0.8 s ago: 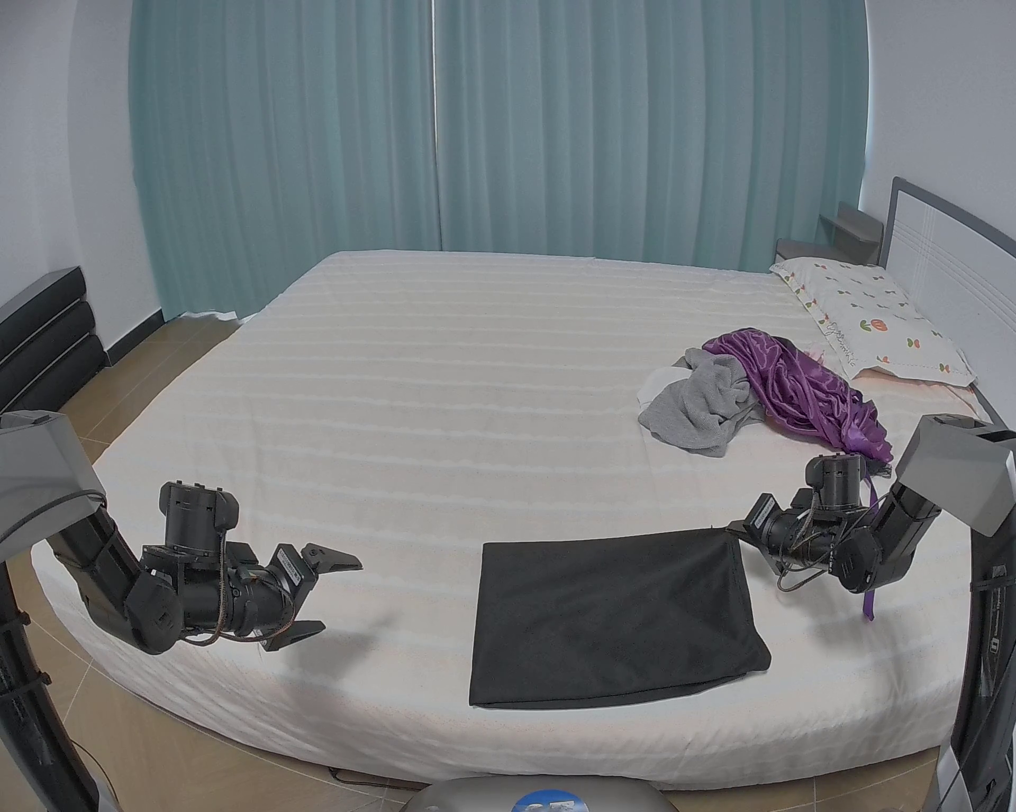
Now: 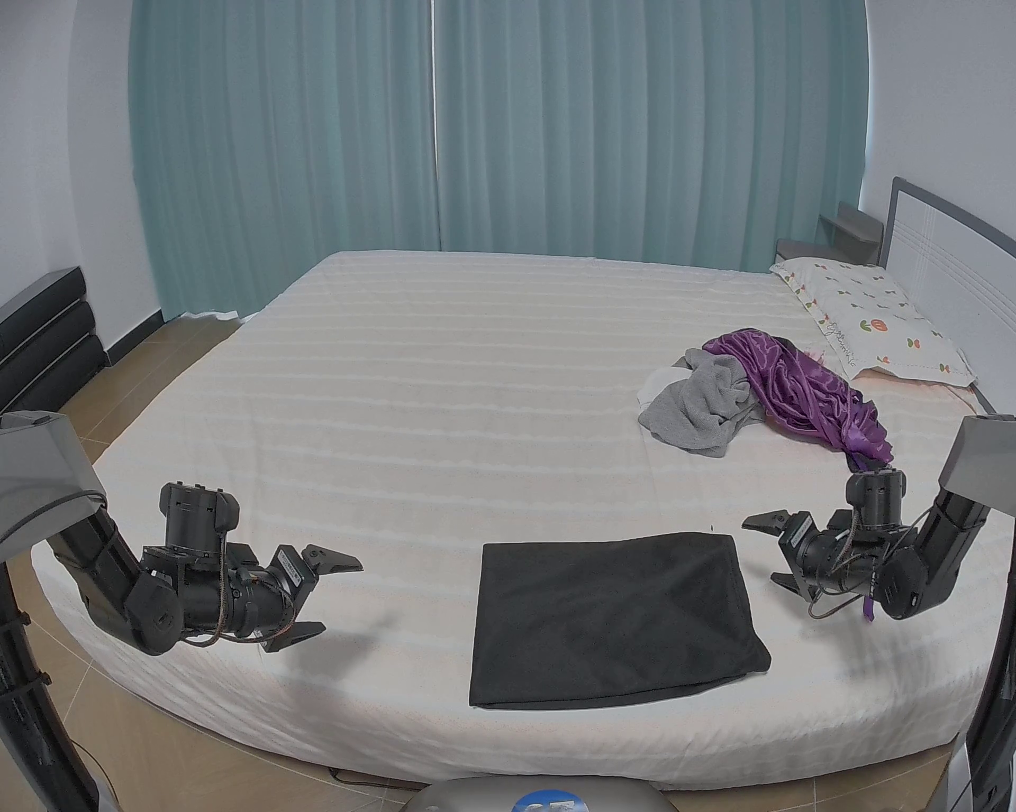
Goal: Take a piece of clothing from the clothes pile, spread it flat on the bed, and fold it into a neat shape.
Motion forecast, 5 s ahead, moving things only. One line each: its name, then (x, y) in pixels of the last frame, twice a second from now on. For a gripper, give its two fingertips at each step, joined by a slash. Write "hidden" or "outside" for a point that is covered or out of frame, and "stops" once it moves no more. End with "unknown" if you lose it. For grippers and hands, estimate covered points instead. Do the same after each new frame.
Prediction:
black folded garment: (614, 620) (579, 623) (544, 626) (522, 630) stops
robot's left gripper: (324, 624)/(359, 565) (335, 637)/(372, 579) (338, 640)/(378, 584) (346, 609)/(396, 567) (363, 601)/(415, 566) (367, 608)/(419, 574) (378, 617)/(430, 587) (401, 605)/(404, 603) (400, 607)/(404, 605) (397, 605)/(401, 603) (388, 599)/(392, 596)
robot's right gripper: (746, 525)/(774, 575) (770, 533)/(787, 591) (768, 545)/(786, 603) (764, 548)/(782, 605) (761, 550)/(777, 606) (753, 555)/(771, 610) stops

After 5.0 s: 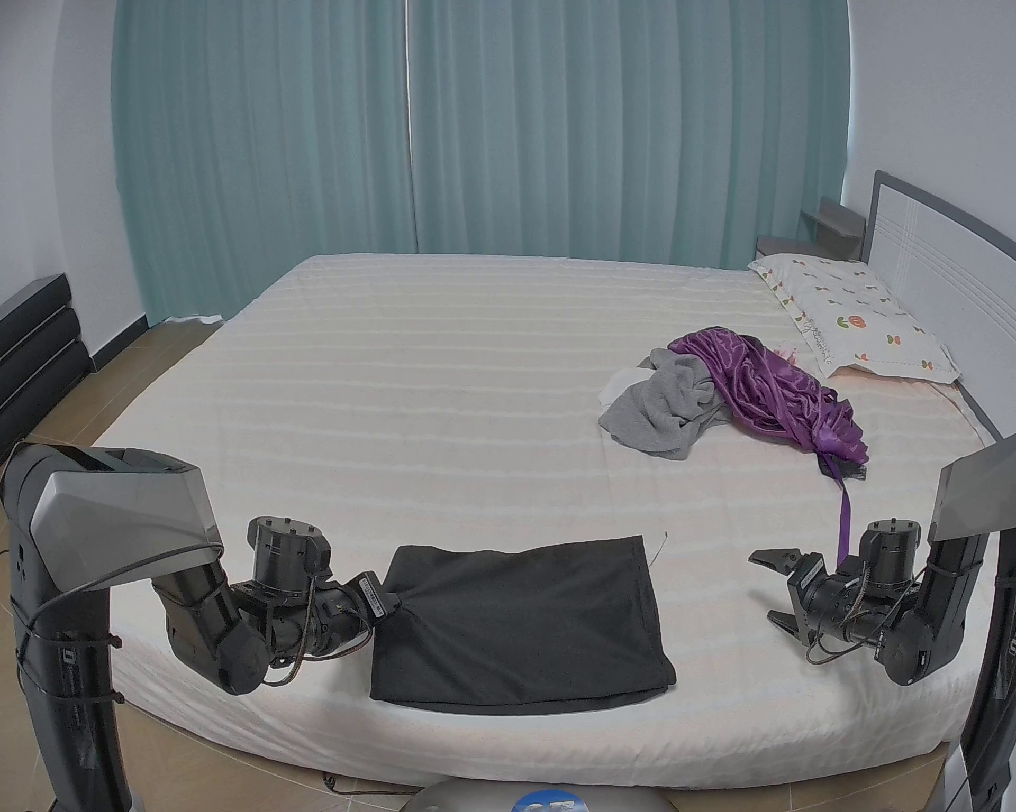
black folded garment: (524, 626) (514, 623) (505, 619) stops
robot's left gripper: (388, 599)/(392, 596) (376, 588)/(379, 585) (373, 581)/(376, 579) (374, 572)/(378, 569) (378, 576)/(381, 574) (361, 588)/(402, 556) (349, 585)/(393, 540) (310, 535)/(345, 476) (176, 408)/(204, 331) (41, 437)/(65, 380) outside
robot's right gripper: (753, 558)/(771, 613) (753, 558)/(771, 613) (753, 557)/(771, 612) (721, 559)/(741, 613) (703, 573)/(724, 624) (701, 578)/(723, 630) (704, 576)/(725, 628) (747, 523)/(759, 582) (883, 420)/(896, 464) (954, 532)/(976, 531) (981, 650)/outside

